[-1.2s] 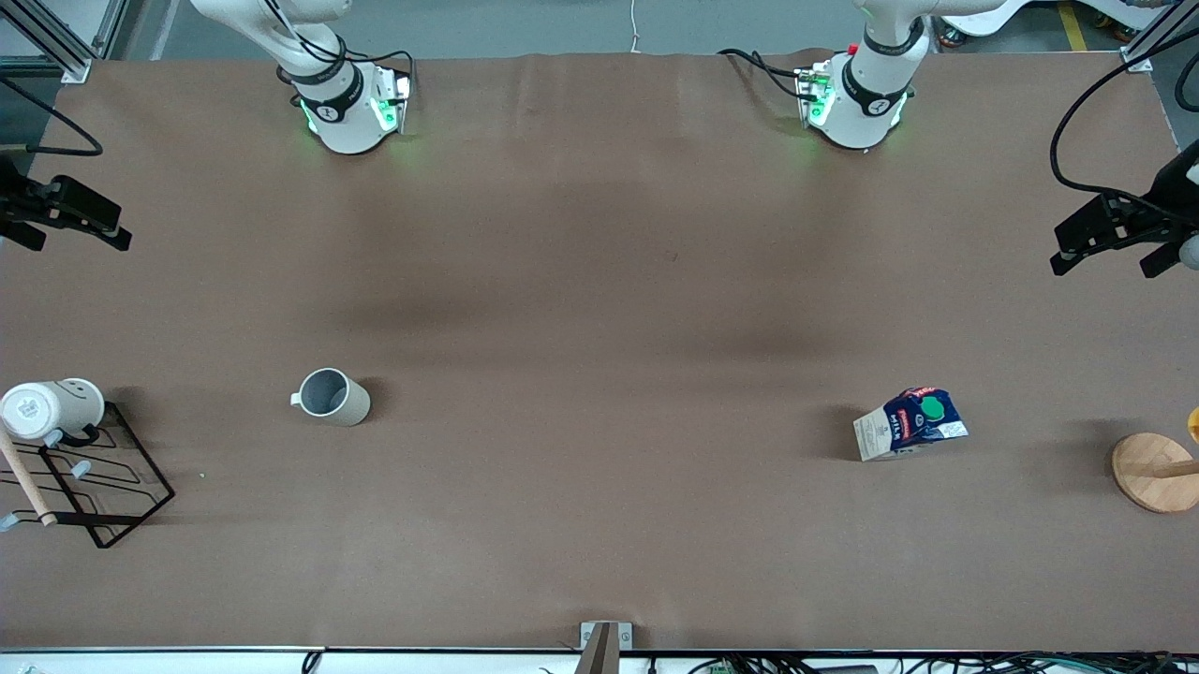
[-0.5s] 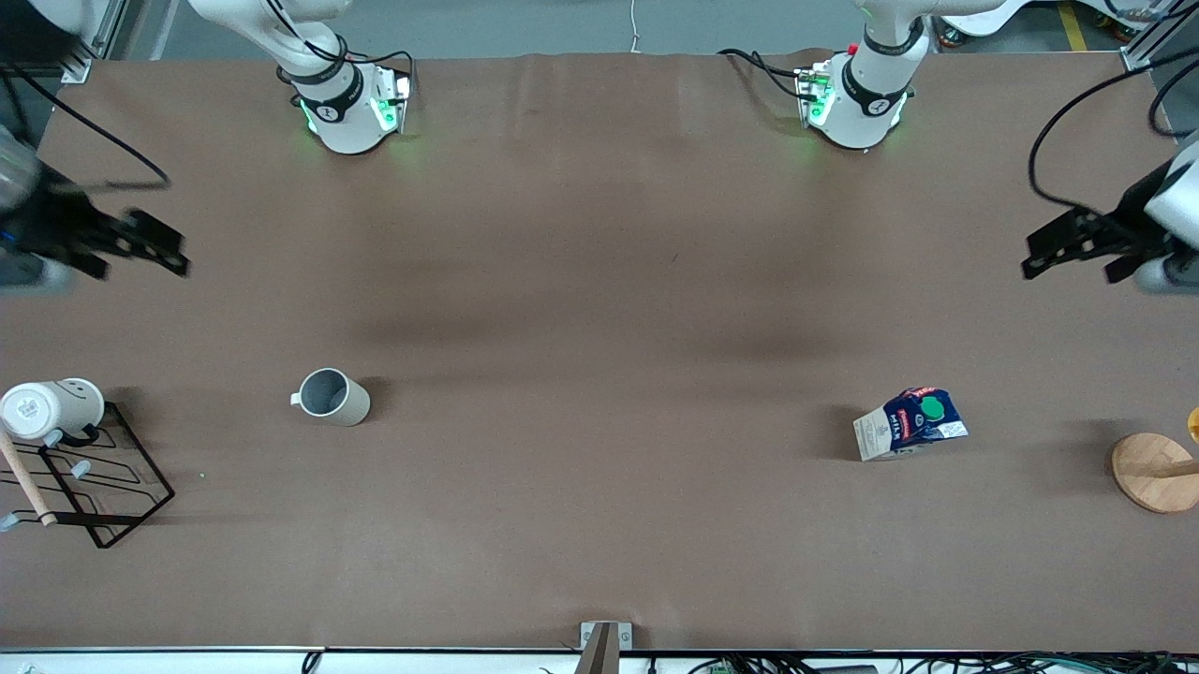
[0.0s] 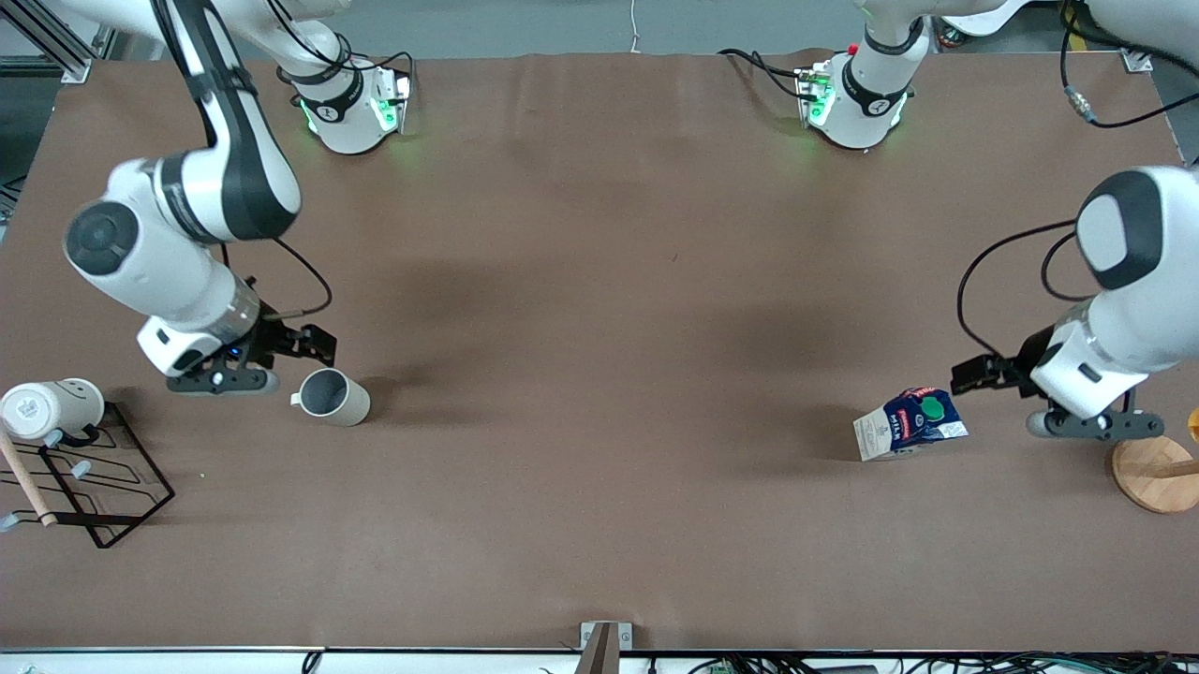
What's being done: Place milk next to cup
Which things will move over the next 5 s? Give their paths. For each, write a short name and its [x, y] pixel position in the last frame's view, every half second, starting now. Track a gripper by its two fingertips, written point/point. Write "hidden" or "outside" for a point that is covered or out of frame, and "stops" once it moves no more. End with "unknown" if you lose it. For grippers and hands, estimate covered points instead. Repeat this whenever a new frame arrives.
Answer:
grey mug: [332, 397] [332, 397] [332, 397] [346, 400] [437, 389] [562, 363] [585, 363] [591, 368] stops
blue and white milk carton: [911, 423] [911, 423] [911, 423] [911, 425] [913, 436] [902, 432] [847, 400] [786, 365] [726, 330] [667, 310] [608, 289]
robot's left gripper: [957, 387]/[1020, 389] [917, 427]/[976, 425] [905, 427]/[961, 426] [908, 427]/[949, 426] [914, 430]/[946, 429] [901, 423]/[929, 422] [858, 385]/[886, 387] [808, 353]/[837, 354] [722, 310]/[752, 312] [648, 271]/[677, 274] [592, 259]/[620, 262]
robot's right gripper: [271, 363]/[328, 360] [322, 399]/[373, 397] [337, 397]/[374, 396] [355, 404]/[358, 404] [441, 393]/[444, 393] [588, 354]/[590, 354] [610, 373]/[613, 373] [597, 367]/[633, 372] [565, 357]/[619, 370] [367, 358]/[424, 374] [169, 314]/[230, 315]

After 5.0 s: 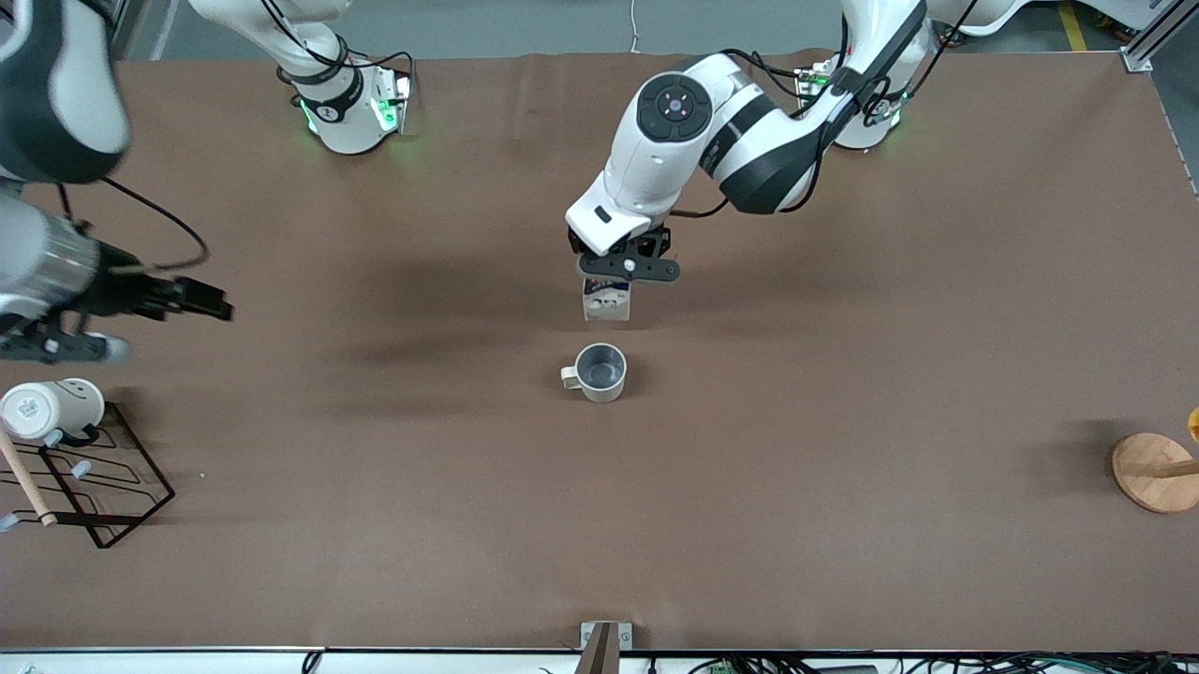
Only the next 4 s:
robot's left gripper: [592, 260]/[620, 263] [592, 279]/[619, 282] [589, 289]/[618, 292] [574, 290]/[626, 293] [616, 299]/[680, 297] [781, 355]/[846, 340] [915, 349]/[986, 334] [1032, 284]/[1112, 278] [1063, 225]/[1148, 226]
robot's right gripper: [161, 311]/[223, 311] [82, 265]/[147, 256] [58, 256]/[131, 247] [88, 245]/[161, 238] [71, 236]/[146, 234] [63, 226]/[139, 225] [56, 232]/[135, 231] [60, 232]/[141, 231] [66, 226]/[146, 226]

